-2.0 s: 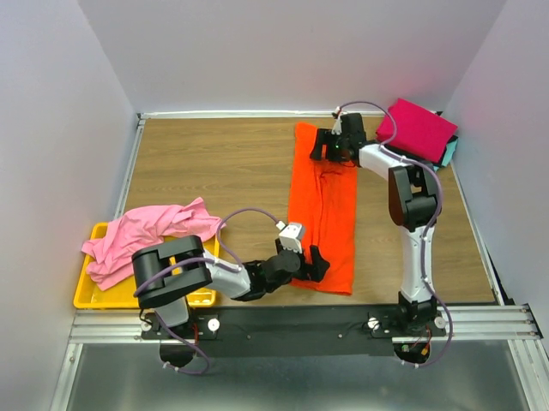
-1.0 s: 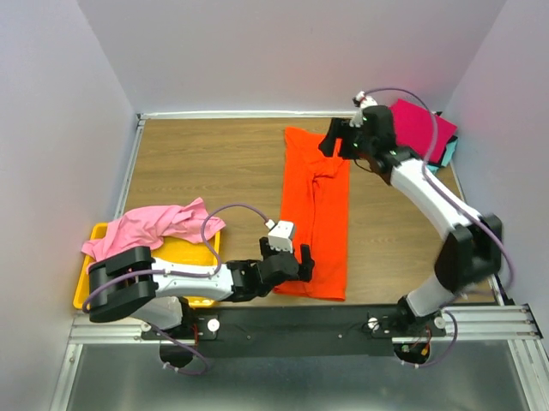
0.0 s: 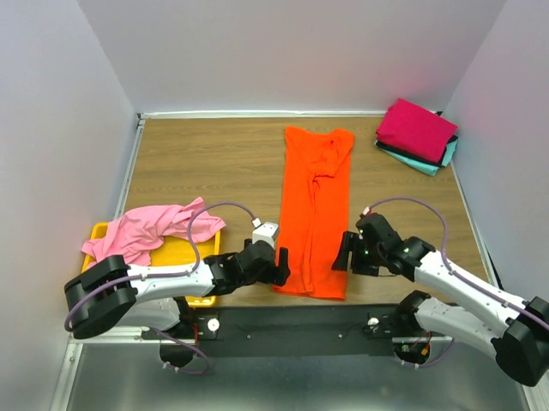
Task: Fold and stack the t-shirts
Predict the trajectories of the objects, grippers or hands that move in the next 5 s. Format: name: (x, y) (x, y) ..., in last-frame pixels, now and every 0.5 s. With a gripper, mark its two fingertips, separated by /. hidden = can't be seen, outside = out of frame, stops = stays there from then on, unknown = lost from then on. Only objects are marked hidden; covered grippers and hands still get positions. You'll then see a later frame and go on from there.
orange t-shirt: (315, 214) (315, 214) (315, 214) (315, 214) (315, 212) (315, 207) (316, 196) (317, 190) (319, 183) (318, 178) (319, 176)
robot's left gripper: (267, 265)/(289, 272) (267, 273)/(283, 279) (270, 280)/(280, 284) (275, 289)/(282, 291) (286, 285)/(287, 285) (286, 272)/(286, 272) (284, 252)/(284, 252) (287, 226)/(287, 226) (292, 202)/(292, 202) (290, 181)/(290, 181) (291, 175)/(292, 175)
robot's right gripper: (333, 267)/(352, 271) (332, 291)/(349, 293) (331, 296)/(343, 298) (334, 295)/(341, 296) (338, 292)/(339, 292) (340, 279)/(340, 279) (339, 249)/(339, 249) (342, 230)/(342, 230) (348, 204)/(348, 204) (342, 187)/(342, 187) (346, 182)/(346, 182)

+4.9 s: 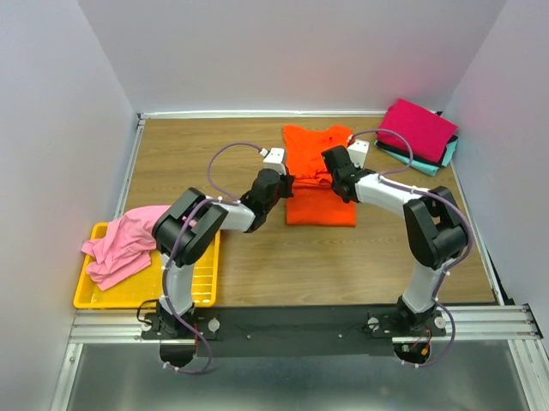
robot's left gripper: (291, 176)/(291, 176) (273, 169)/(296, 171) (298, 192)/(320, 198) (303, 203)/(324, 208) (300, 208)/(321, 213) (300, 190)/(322, 196) (284, 206)/(307, 210) (278, 212)/(301, 215) (277, 216)/(298, 219) (277, 219)/(296, 221) (285, 218)/(294, 219)
robot's right gripper: (346, 183)/(346, 183) (333, 170)/(355, 175) (319, 177)/(340, 179) (310, 178)/(330, 180) (313, 158)/(334, 161) (331, 162)/(353, 166) (345, 205)/(368, 210) (348, 218)/(369, 224) (349, 221)/(357, 224) (348, 219)/(351, 219) (348, 219)/(350, 219)

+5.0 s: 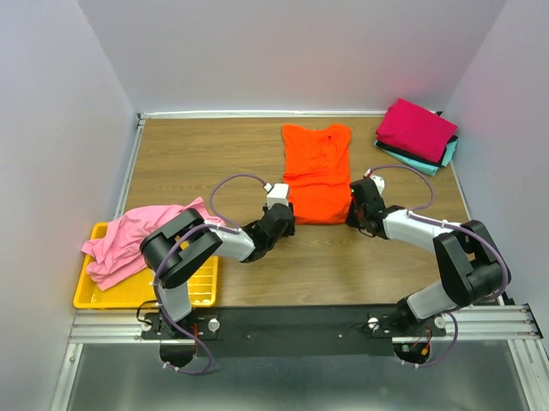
orange t-shirt: (317, 175) (316, 176) (313, 181) (314, 190) (318, 196) (320, 196) (321, 190) (320, 188) (316, 178) stops
robot's left gripper: (286, 218)/(294, 219) (291, 219)/(291, 219) (291, 212)/(291, 212) (301, 222)/(301, 222) (310, 230)/(310, 230) (304, 212)/(304, 212) (293, 189)/(293, 189) (285, 179)/(285, 179) (258, 161)/(282, 160) (259, 171)/(282, 171) (272, 184)/(294, 184)
robot's right gripper: (348, 219)/(350, 219) (348, 219)/(348, 219) (354, 210)/(354, 210) (364, 205)/(364, 205) (368, 188)/(368, 188) (362, 174)/(362, 174) (346, 152)/(346, 152) (337, 148)/(337, 148) (322, 132)/(347, 135) (337, 137)/(359, 141) (335, 155)/(354, 158)

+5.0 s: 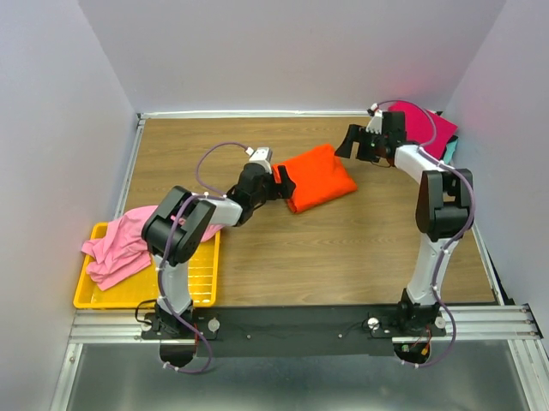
orange t-shirt: (316, 178) (316, 178) (316, 178) (315, 178) (318, 171) (327, 152) (344, 137) (367, 124) (390, 111) (408, 103) (411, 112)
robot's left gripper: (272, 183)/(293, 184) (277, 184)/(292, 184) (283, 182)/(288, 182) (284, 185)/(284, 185) (273, 182)/(294, 184) (270, 170)/(293, 173) (266, 174)/(289, 177) (261, 178)/(285, 180) stops
robot's right gripper: (336, 154)/(354, 157) (332, 164)/(348, 169) (326, 167)/(338, 172) (321, 171)/(327, 174) (324, 175)/(324, 175) (335, 150)/(335, 150) (354, 130)/(354, 130) (378, 96)/(378, 96) (405, 93)/(405, 93) (423, 91)/(423, 91) (428, 101)/(428, 101)

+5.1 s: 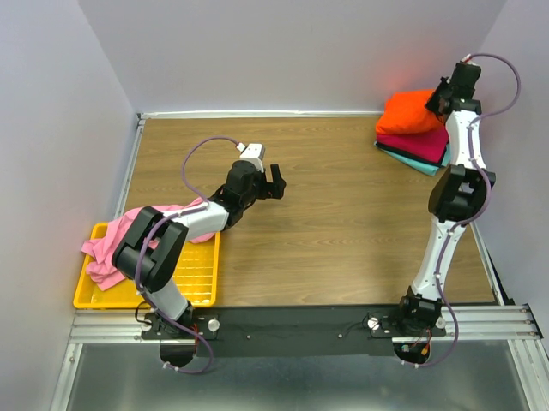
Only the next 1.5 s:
orange t-shirt: (411, 113) (416, 123) stops
robot's left gripper: (260, 180)/(284, 182) (260, 183)/(283, 186) (258, 178)/(282, 181) (231, 167)/(258, 167)
robot's right gripper: (429, 105)/(429, 105) (432, 118)/(455, 130) (434, 126)/(457, 142) (361, 164)/(386, 172)

